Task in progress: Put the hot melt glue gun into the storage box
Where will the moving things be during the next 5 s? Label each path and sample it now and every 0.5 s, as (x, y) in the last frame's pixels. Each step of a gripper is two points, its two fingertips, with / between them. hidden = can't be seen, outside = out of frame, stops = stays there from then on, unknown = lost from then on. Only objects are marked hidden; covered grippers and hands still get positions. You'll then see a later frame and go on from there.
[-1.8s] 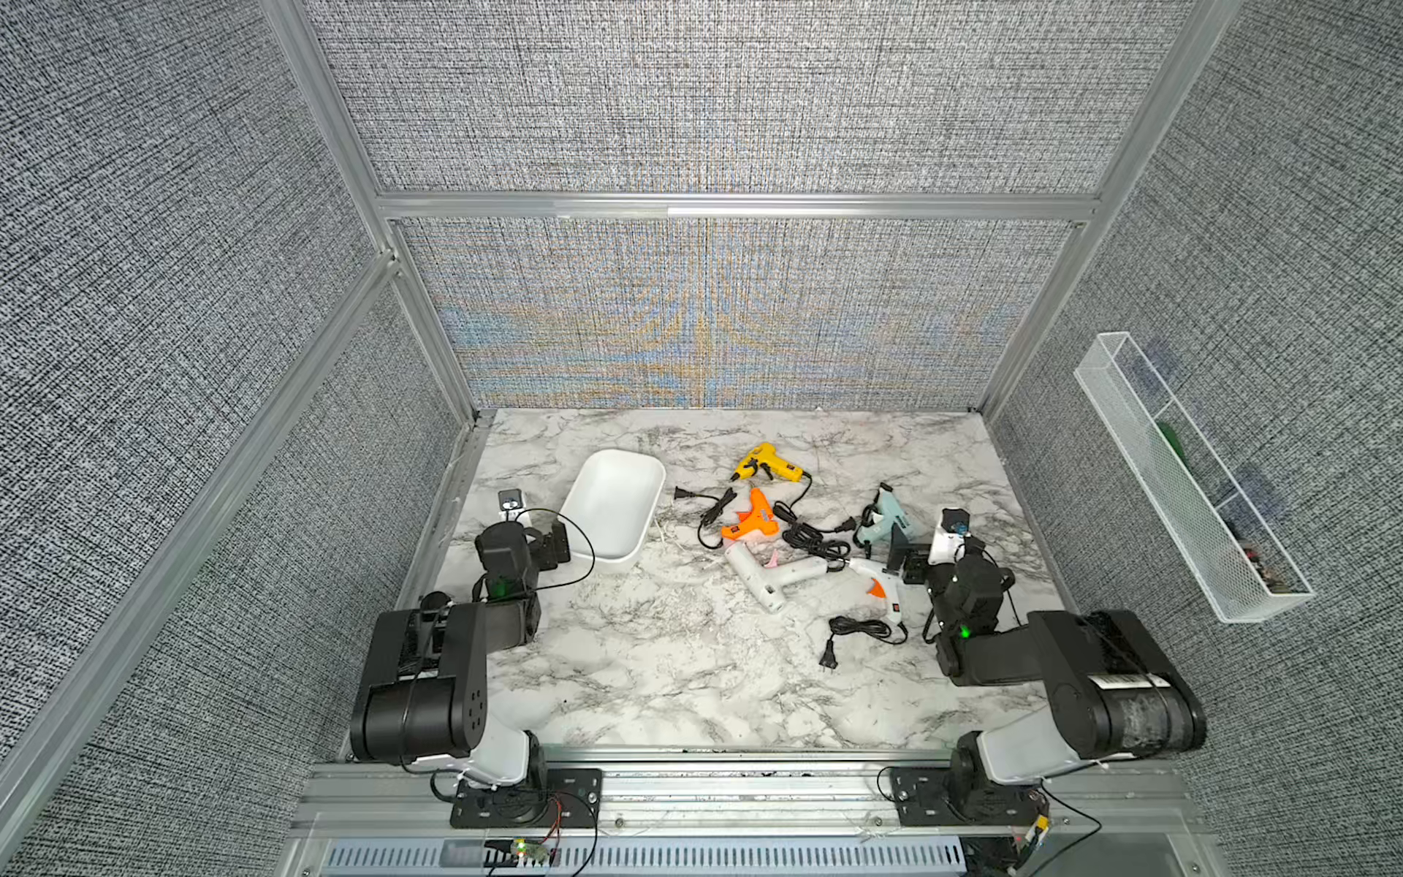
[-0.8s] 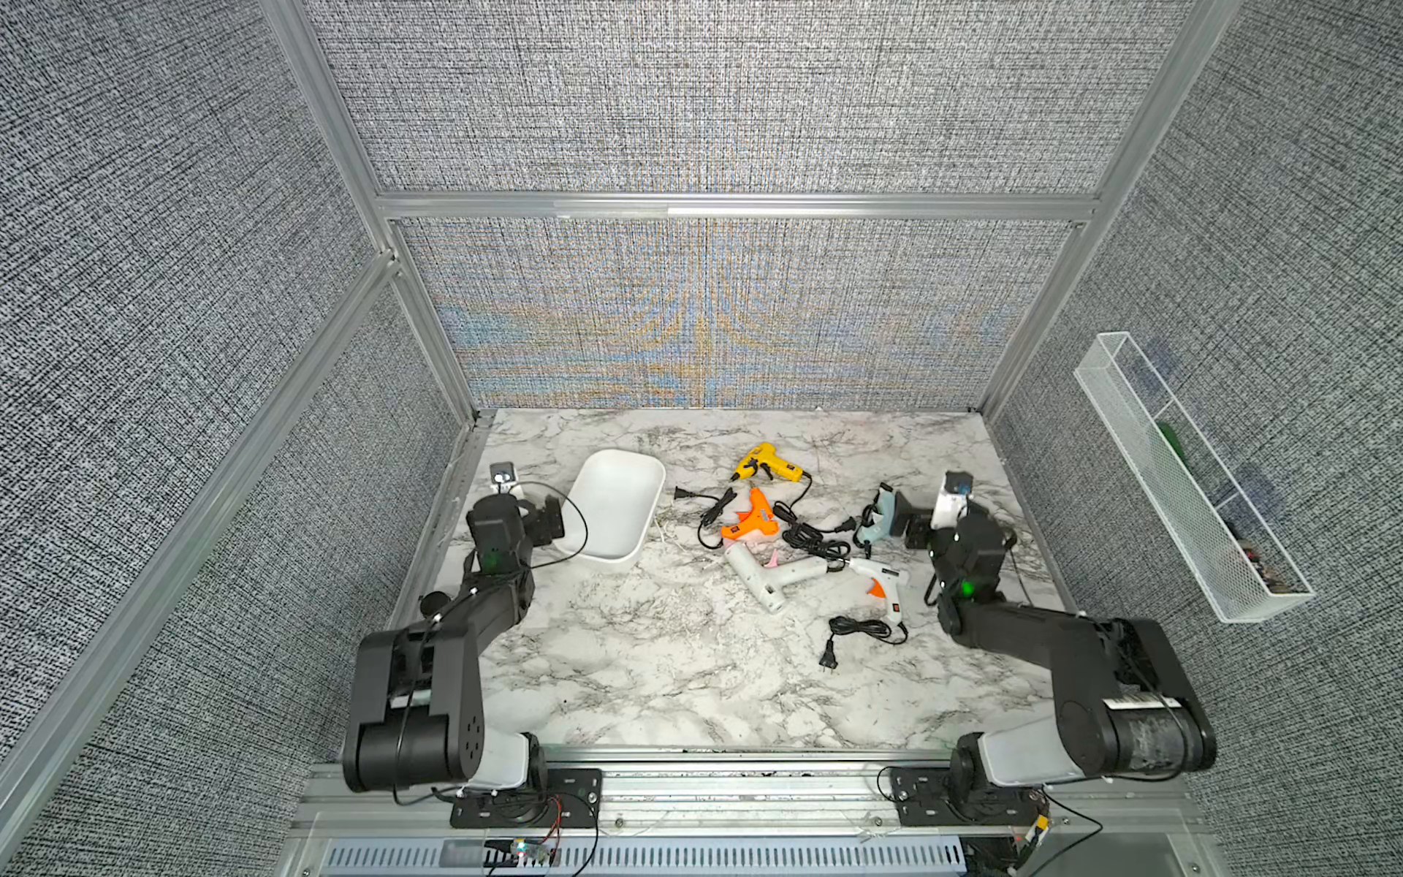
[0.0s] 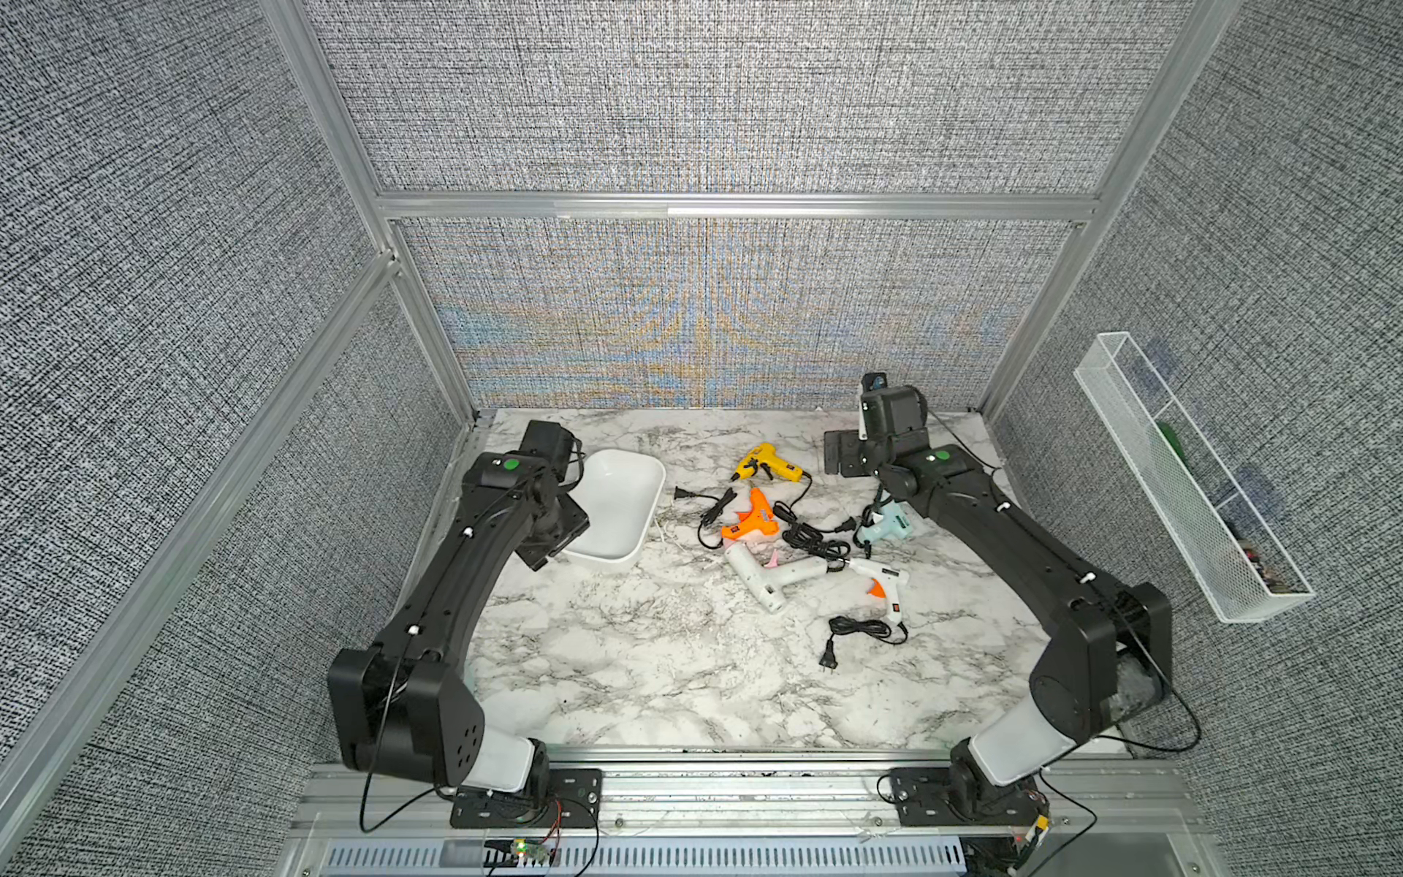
white storage box: (612, 506) (612, 506) (629, 505) (636, 510) (643, 553) (684, 601) stops
mint green glue gun: (883, 517) (883, 517) (883, 517) (883, 517) (883, 517) (883, 517) (883, 517) (883, 517) (883, 517) (883, 515) (890, 470)
robot's left gripper: (544, 557)/(570, 535) (575, 575)/(598, 547) (589, 572)/(605, 551) (593, 555)/(595, 553) (552, 565)/(556, 564) (610, 616)/(614, 615) (594, 620)/(634, 617) (578, 572)/(625, 569) (567, 572)/(608, 566) stops
robot's right gripper: (831, 444)/(887, 441) (822, 456)/(878, 451) (830, 455)/(886, 451) (837, 461)/(893, 458) (843, 469)/(900, 466) (826, 486)/(880, 486) (819, 506)/(870, 511) (847, 505)/(884, 541) (869, 515)/(890, 550) (873, 520)/(888, 543) (887, 492)/(898, 502)

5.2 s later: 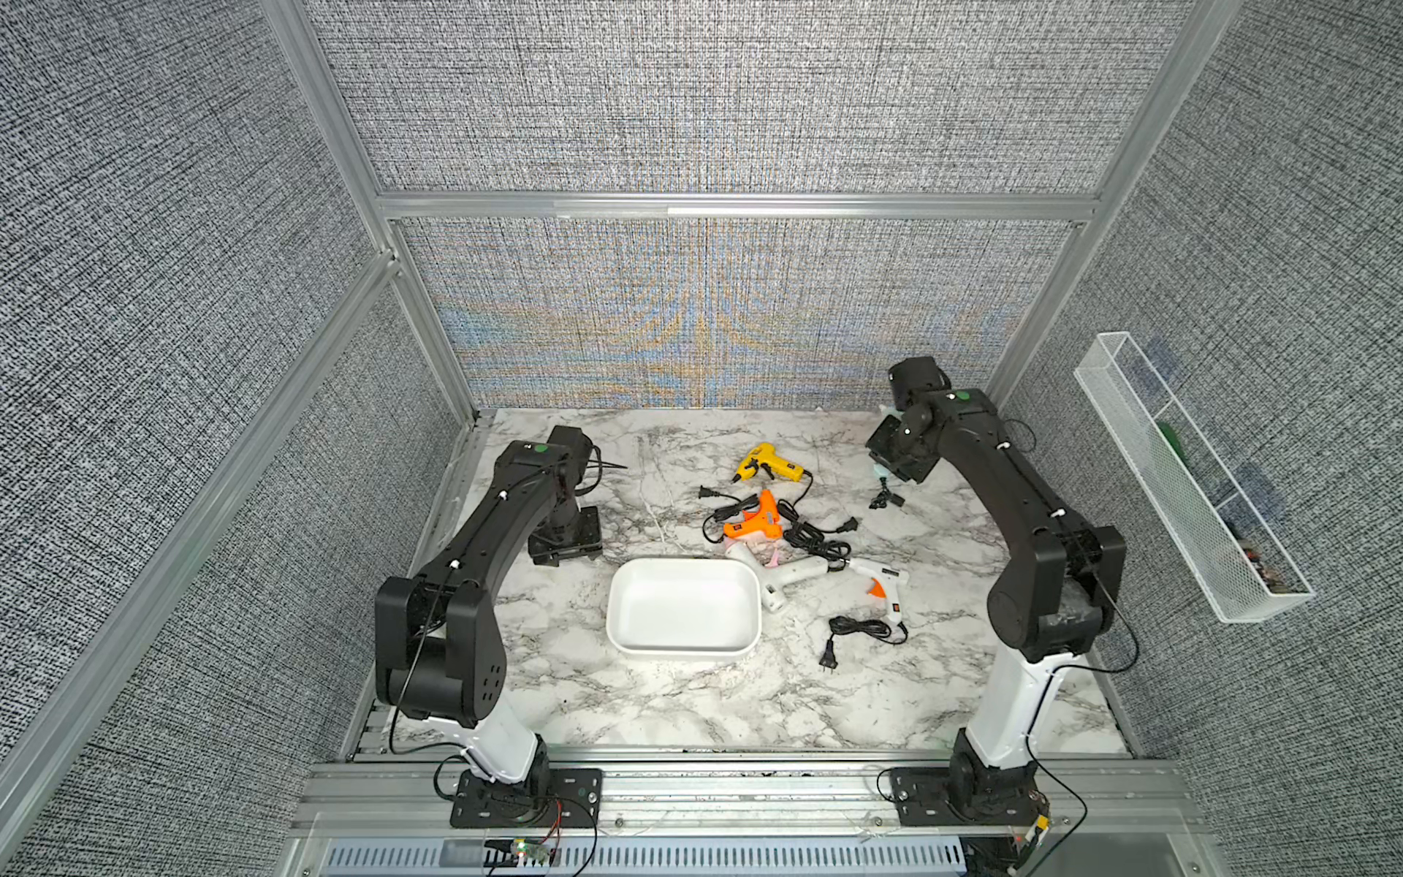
mint green glue gun: (894, 441) (799, 401) (726, 423) (655, 476) (688, 577) (701, 585) stops
robot's right gripper: (879, 459)/(892, 469) (795, 410)/(811, 414) (709, 445)/(724, 446) (656, 505)/(668, 501) (693, 597)/(706, 595) (705, 611)/(719, 610) (700, 604)/(733, 602) (735, 510)/(772, 514) (842, 567)/(893, 578) (864, 608)/(913, 617) (881, 599)/(895, 602)

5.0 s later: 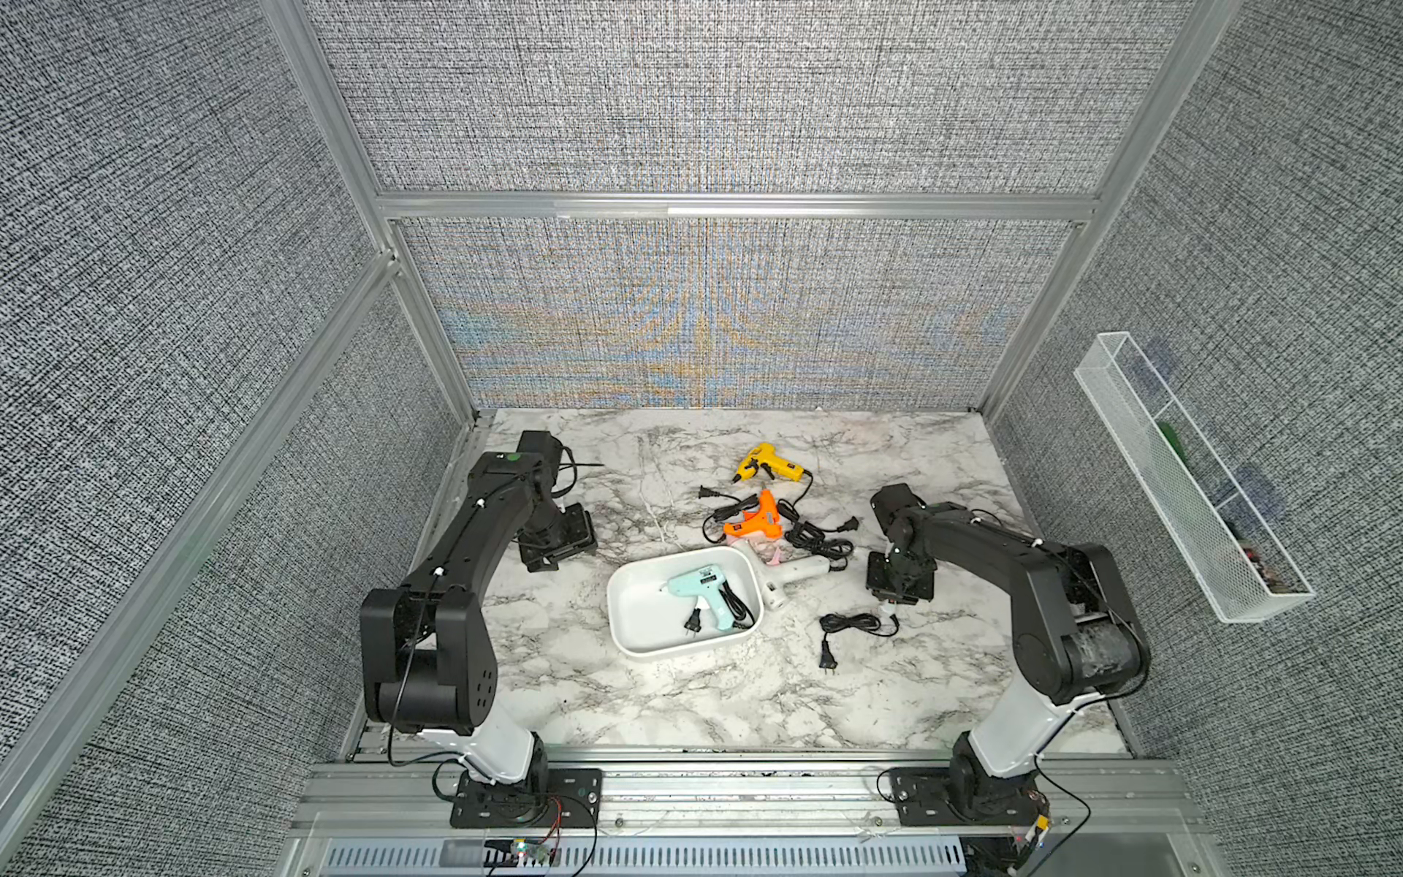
small white glue gun with orange trigger: (883, 581) (862, 529) (783, 483) (686, 462) (644, 499) (668, 574) (698, 570) (711, 577) (708, 592) stops
robot's left gripper: (559, 566)/(594, 553) (559, 562)/(593, 548) (557, 563)/(593, 550) (537, 584)/(572, 565) (535, 589)/(571, 569) (533, 590)/(568, 570) (532, 587)/(568, 569) (532, 582)/(567, 564) (533, 571)/(569, 553) (535, 569)/(570, 551) (627, 508)/(659, 505)
robot's right gripper: (883, 599)/(895, 602) (879, 580)/(892, 581) (799, 458)/(813, 458) (685, 510)/(698, 506) (654, 534)/(666, 530) (678, 594)/(689, 589) (708, 610)/(720, 606) (723, 592)/(734, 588) (720, 610)/(753, 597) (736, 524)/(776, 518) (820, 503)/(859, 512)

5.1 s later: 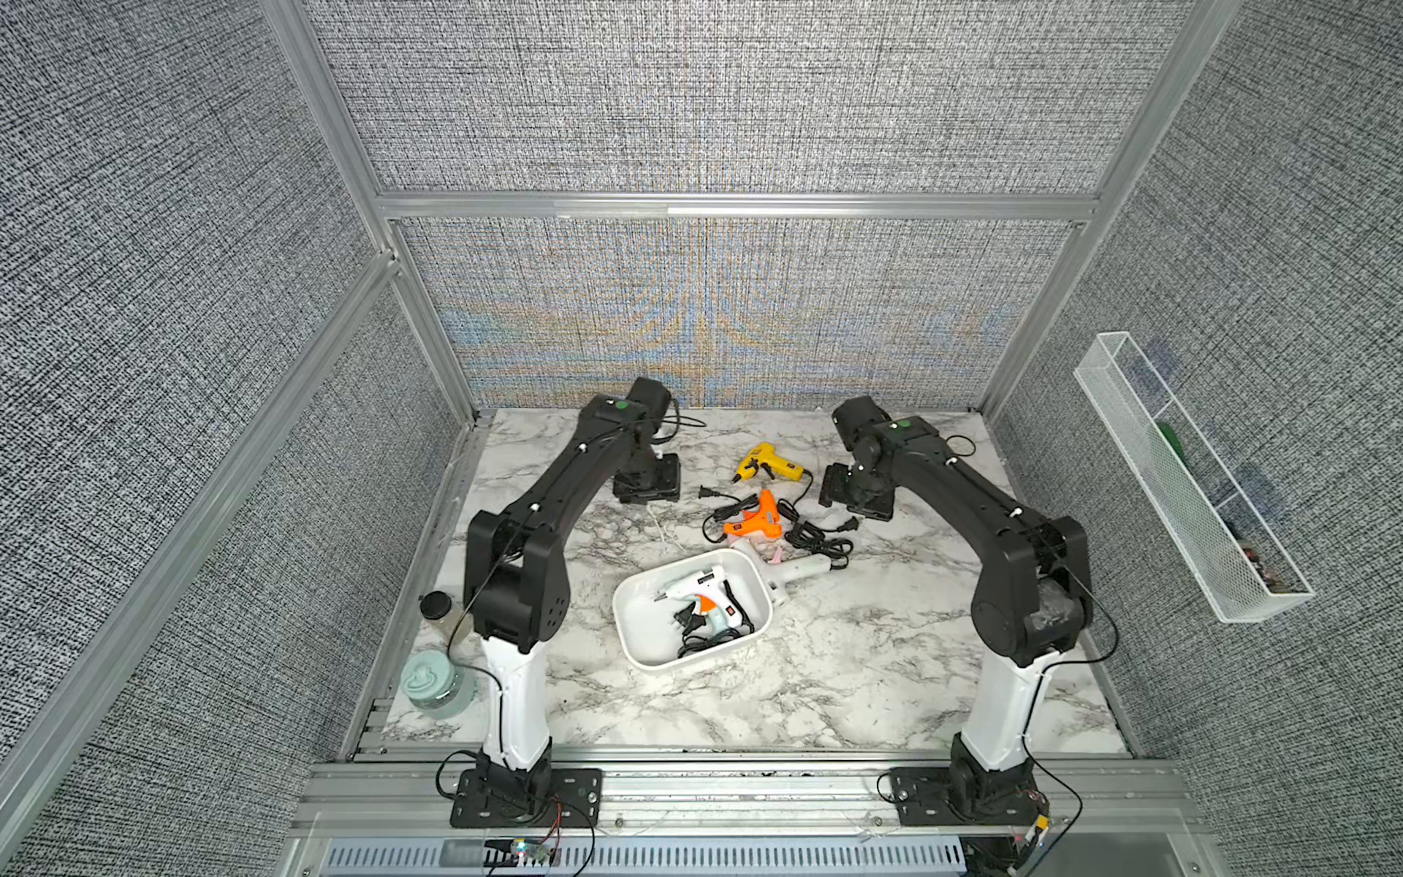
orange glue gun: (756, 520) (756, 520) (754, 515) (754, 515) (753, 516) (736, 495) (696, 439) (673, 462) (672, 524) (682, 569) (681, 619)
robot's left gripper: (648, 502)/(676, 500) (727, 525)/(755, 526) (732, 513)/(761, 526) (740, 499)/(767, 519) (741, 516)/(760, 531) (721, 504)/(729, 511) (675, 433)/(687, 439) (653, 462)/(668, 467) (654, 535)/(668, 539) (661, 579)/(674, 584) (660, 626)/(671, 634)
robot's right gripper: (827, 504)/(866, 514) (840, 503)/(878, 517) (837, 501)/(875, 512) (851, 503)/(890, 513) (858, 506)/(897, 517) (861, 514)/(900, 526) (852, 521)/(891, 534) (841, 521)/(879, 533) stops

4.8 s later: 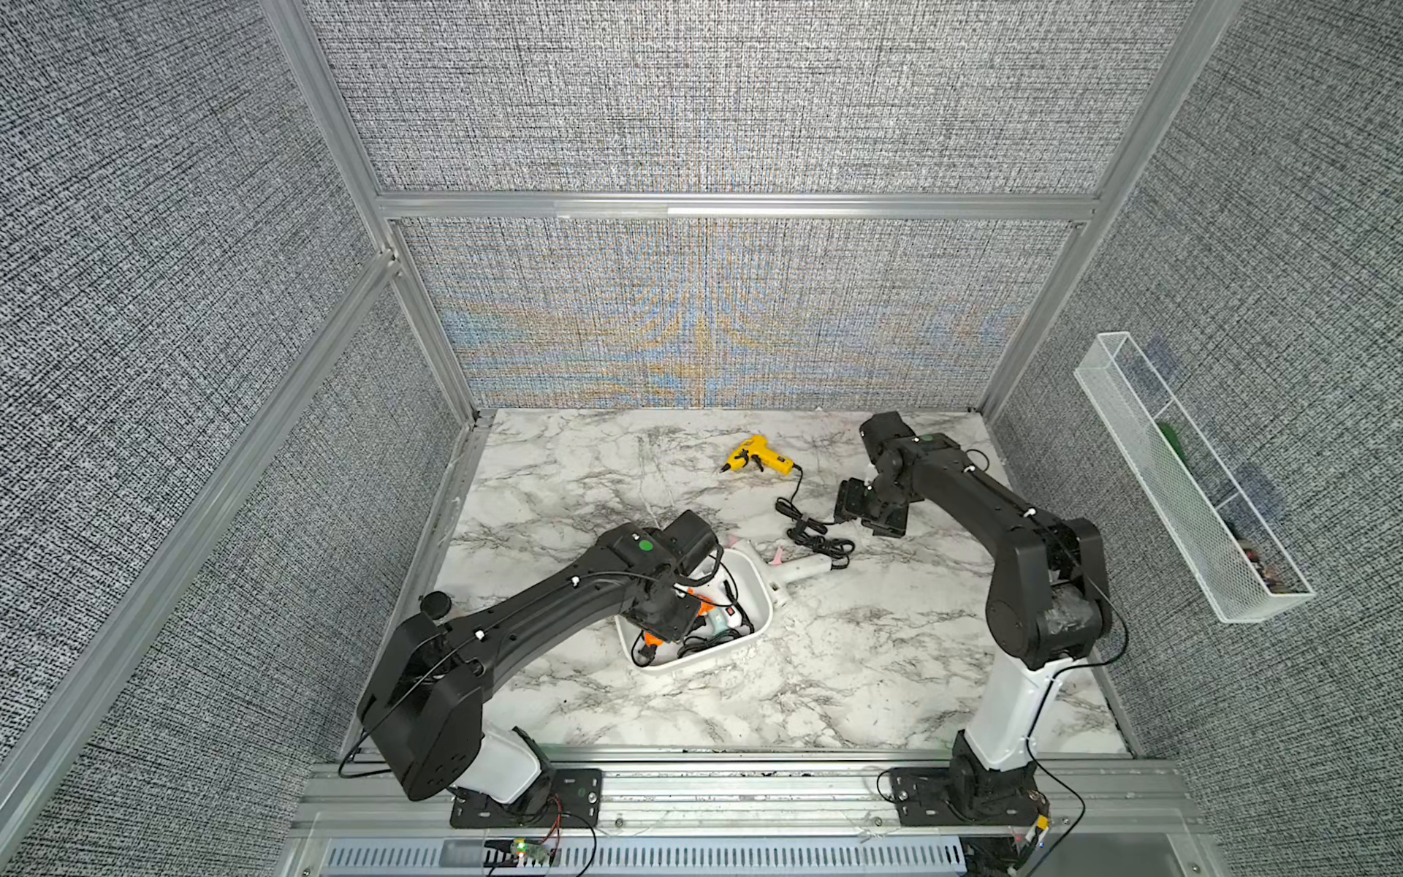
robot's left gripper: (661, 622)/(672, 628) (667, 623)/(675, 635) (690, 626)/(694, 640) (683, 631)/(687, 644) (661, 631)/(671, 655) (677, 577)/(694, 605) (642, 484)/(679, 499) (618, 506)/(657, 519) (613, 514)/(652, 528) stops
robot's right gripper: (836, 520)/(873, 532) (839, 532)/(876, 544) (840, 531)/(878, 544) (839, 530)/(877, 542) (839, 531)/(877, 544) (838, 521)/(875, 534) (785, 446)/(825, 456) (776, 438)/(821, 437) (760, 446)/(802, 440) (768, 456)/(803, 451) (780, 483)/(799, 483)

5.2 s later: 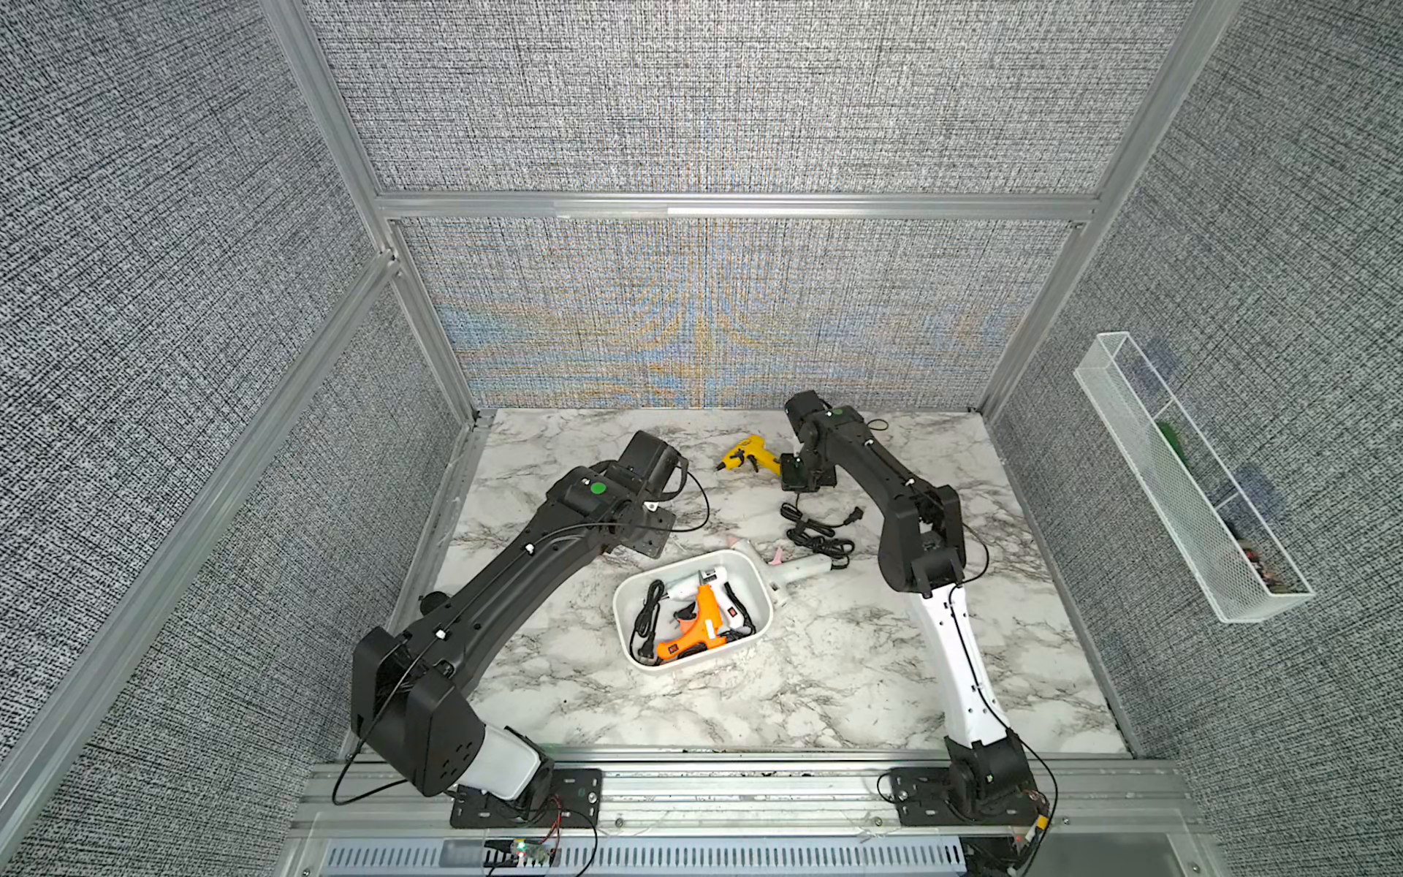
yellow glue gun: (752, 458) (760, 488) (746, 515) (749, 526) (752, 526) (756, 516) (751, 484) (679, 436) (634, 497) (651, 545) (669, 592)
large white glue gun with pink trigger: (776, 570) (789, 585) (796, 591) stops
robot's left gripper: (619, 516)/(656, 532) (618, 517)/(654, 533) (619, 515)/(655, 531) (621, 512)/(657, 529) (616, 512)/(652, 530) (612, 517)/(648, 535) (610, 517)/(646, 535) (548, 499)/(591, 505) (477, 523)/(523, 512) (469, 536)/(516, 524) (486, 528)/(532, 521)
robot's right gripper: (796, 492)/(797, 492) (787, 515)/(789, 514) (791, 552)/(793, 552) (754, 514)/(794, 503) (732, 515)/(772, 497) (752, 541)/(782, 528) (762, 489)/(781, 484) (681, 459)/(702, 452) (633, 519)/(653, 509) (670, 589)/(689, 576) (688, 613)/(706, 599)

